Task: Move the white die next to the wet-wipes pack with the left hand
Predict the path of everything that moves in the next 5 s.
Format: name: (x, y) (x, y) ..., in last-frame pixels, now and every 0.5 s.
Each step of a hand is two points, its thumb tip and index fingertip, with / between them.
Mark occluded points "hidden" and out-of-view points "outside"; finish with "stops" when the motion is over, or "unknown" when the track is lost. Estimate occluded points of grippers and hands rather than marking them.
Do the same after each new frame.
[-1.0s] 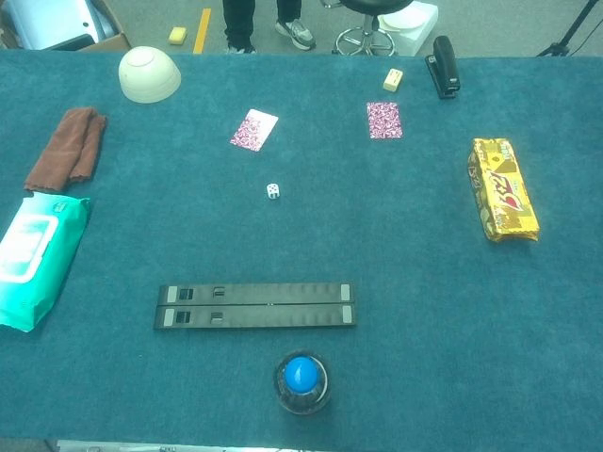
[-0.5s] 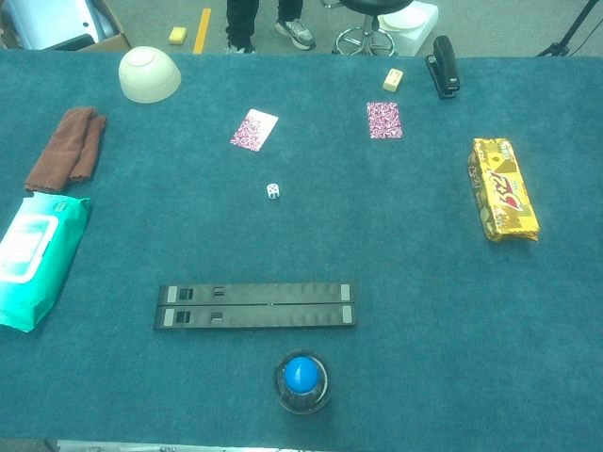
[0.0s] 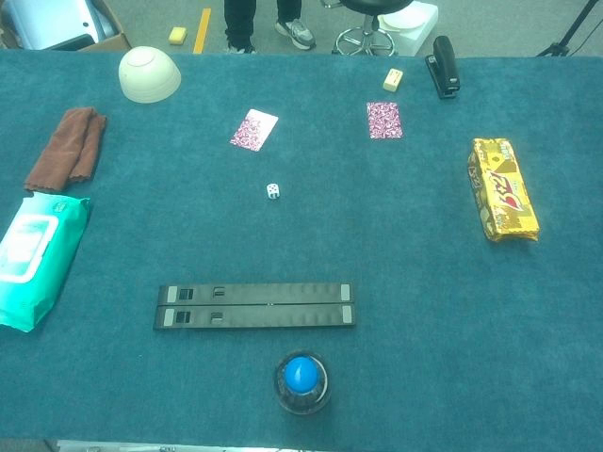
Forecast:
left robot hand: outside (57, 192)/(57, 169) (129, 205)/(139, 178) (194, 201)/(207, 175) (227, 200)/(240, 176) (249, 198)/(261, 176) (264, 197)/(275, 177) (272, 199)/(283, 180) (275, 197)/(284, 180) (272, 196)/(276, 185) (270, 195)/(272, 184)

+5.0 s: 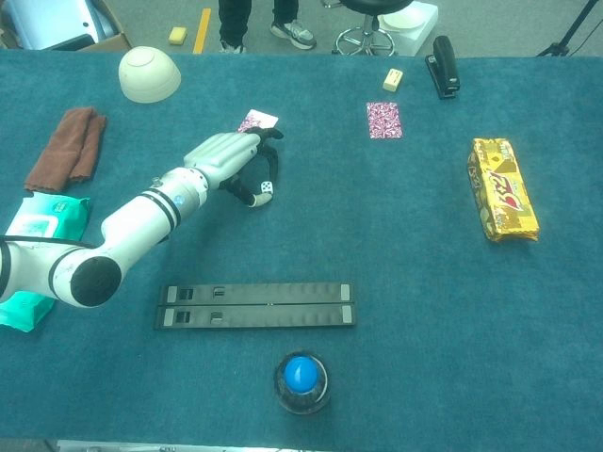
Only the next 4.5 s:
white die: (267, 188) (268, 187) (253, 151) (171, 155) (171, 156) (175, 211) (144, 266) (122, 289) stops
left robot hand: (270, 195)/(272, 184) (271, 194)/(273, 183) (256, 158)/(259, 144) (176, 165)/(177, 148) (176, 168)/(177, 150) (151, 149)/(143, 123) (139, 156)/(136, 123) (133, 169)/(134, 136) (87, 182)/(88, 151) outside

